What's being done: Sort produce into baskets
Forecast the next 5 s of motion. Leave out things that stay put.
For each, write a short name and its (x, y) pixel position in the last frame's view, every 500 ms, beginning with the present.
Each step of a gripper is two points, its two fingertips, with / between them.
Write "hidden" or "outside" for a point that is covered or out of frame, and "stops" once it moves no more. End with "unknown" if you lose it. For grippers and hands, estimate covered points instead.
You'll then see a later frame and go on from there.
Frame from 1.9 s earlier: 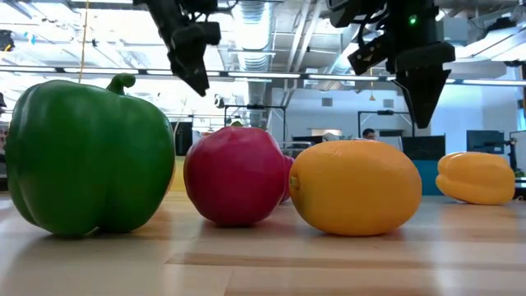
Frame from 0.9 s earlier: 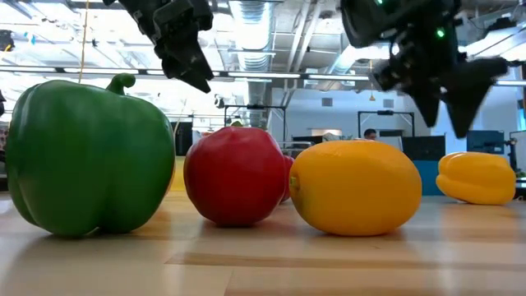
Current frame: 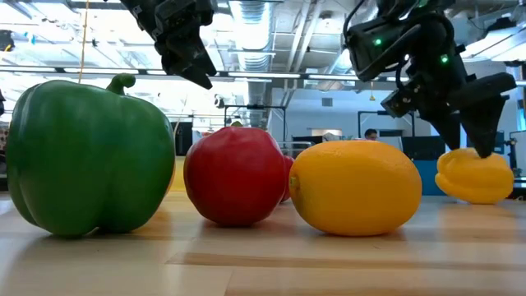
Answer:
yellow bell pepper: (474, 176) (482, 178) (465, 169) (388, 137) (365, 136) (359, 138) hidden hidden hidden hidden hidden
robot's left gripper: (211, 87)/(215, 76) (211, 87)/(215, 76) (214, 85)/(218, 73) (214, 85)/(218, 73) (214, 85)/(218, 72) (219, 80)/(223, 67) (218, 73)/(217, 57) (173, 86)/(164, 66) (158, 87)/(144, 62) (155, 87)/(133, 52) (148, 99)/(123, 73)
robot's right gripper: (492, 155)/(461, 148) (510, 173)/(476, 165) (488, 166)/(463, 162) (393, 132)/(387, 128) (364, 135)/(369, 130) (354, 137)/(364, 133) (354, 137)/(366, 133) stops

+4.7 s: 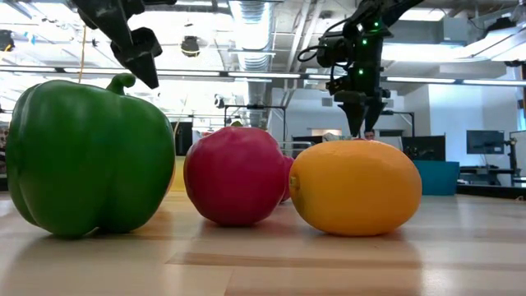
yellow-orange citrus fruit: (140, 168) (140, 168) (140, 168) (140, 168) (145, 166) (143, 166) (141, 165) (168, 142) (249, 65) (311, 52) (374, 103)
robot's left gripper: (155, 87)/(129, 50) (144, 114)/(119, 91) (146, 139)/(126, 116) (144, 157)/(124, 135) (151, 156)/(144, 132) (151, 155)/(135, 136) (145, 154)/(131, 136) (173, 135)/(170, 110) (239, 68)/(249, 40) (293, 51)/(308, 28) (363, 103)/(386, 92)
robot's right gripper: (353, 137)/(369, 132) (353, 137)/(369, 132) (353, 137)/(369, 132) (353, 137)/(369, 132) (353, 137)/(369, 132) (353, 137)/(369, 132) (353, 137)/(369, 132) (354, 136)/(369, 130) (351, 94)/(366, 94) (333, 61)/(347, 68) (336, 52)/(348, 61)

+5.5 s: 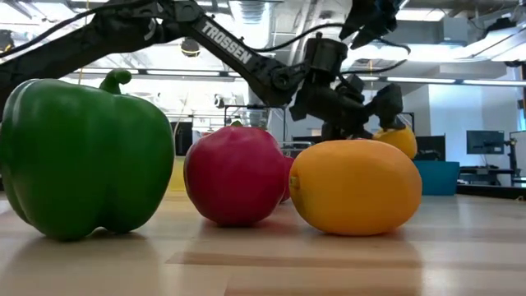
yellow-orange citrus fruit: (395, 144) (390, 147) (397, 167) (407, 172) stops
robot's left gripper: (379, 136)/(403, 125) (373, 139)/(397, 128) (374, 140)/(406, 125) (366, 104)/(397, 94) (326, 109)/(348, 108) (278, 103)/(295, 98) (233, 98)/(242, 90) (228, 96)/(235, 84) stops
robot's right gripper: (339, 39)/(351, 50) (339, 39)/(351, 50) (339, 39)/(352, 50) (347, 44)/(358, 54) (358, 33)/(368, 45) (364, 32)/(373, 48) (349, 46)/(362, 65) (348, 90)/(356, 103) (388, 128)/(358, 136) (399, 135)/(352, 141) (395, 139)/(338, 138)

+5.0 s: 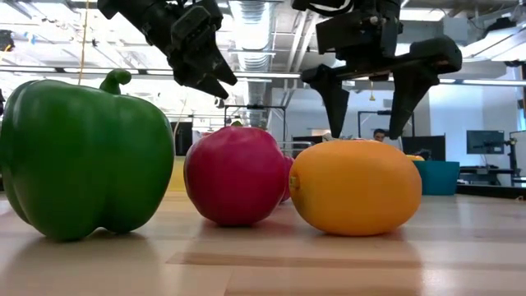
red-orange peach: (360, 170) (360, 170) (360, 170) (360, 170) (360, 170) (360, 170) (358, 169) (336, 158) (313, 146) (292, 135) (291, 134)
robot's right gripper: (394, 139)/(337, 138) (391, 139)/(334, 137) (381, 139)/(329, 136) (386, 137)/(336, 138) (390, 157)/(340, 153) (393, 167)/(341, 163) (390, 171)/(346, 168) (381, 166)/(341, 163) (340, 151)/(316, 147) (301, 123)/(292, 120) (290, 113)/(291, 110)

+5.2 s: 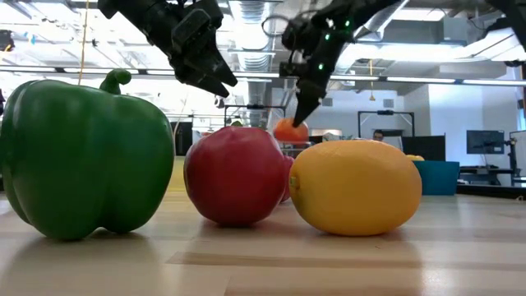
red-orange peach: (291, 133) (292, 148) (293, 163) (293, 167) hidden hidden hidden hidden hidden hidden hidden
robot's left gripper: (228, 95)/(235, 85) (228, 95)/(235, 85) (228, 95)/(235, 84) (228, 95)/(235, 84) (228, 95)/(235, 84) (229, 94)/(237, 83) (243, 75)/(252, 53) (254, 85)/(266, 61) (275, 138)/(289, 125) (268, 167)/(285, 155) (258, 177)/(277, 163)
robot's right gripper: (294, 127)/(296, 123) (295, 160)/(297, 155) (295, 159)/(297, 154) (295, 159)/(296, 153) (295, 160)/(296, 153) (298, 156)/(299, 148) (285, 108)/(288, 104) (302, 55)/(304, 57) (328, 9)/(324, 24) (342, 17)/(337, 36) (348, 44)/(341, 64)

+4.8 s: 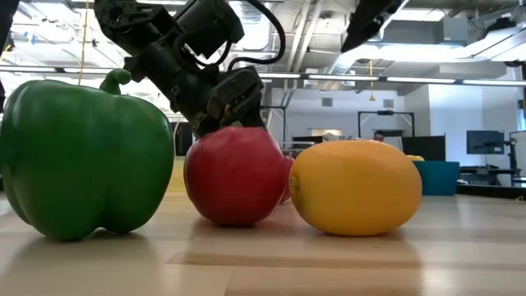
small red fruit: (272, 179) (272, 179) (274, 179) (286, 140) (281, 110) (257, 112) (247, 127) hidden hidden hidden hidden
robot's left gripper: (258, 177)/(277, 164) (259, 176)/(277, 163) (262, 174)/(274, 165) (275, 151)/(288, 139) (274, 94)/(287, 84) (251, 109)/(262, 103) (242, 123)/(255, 117) (240, 131)/(255, 125) (249, 114)/(262, 106) (251, 101)/(261, 91) (255, 98)/(262, 87)
robot's right gripper: (348, 33)/(342, 54) (342, 63)/(335, 81) (343, 109)/(334, 118) (344, 99)/(335, 111) (338, 68)/(331, 86) (335, 67)/(328, 85) (335, 67)/(328, 85) (334, 66)/(327, 84) (333, 65)/(326, 84) (333, 68)/(326, 84) (341, 46)/(338, 77)

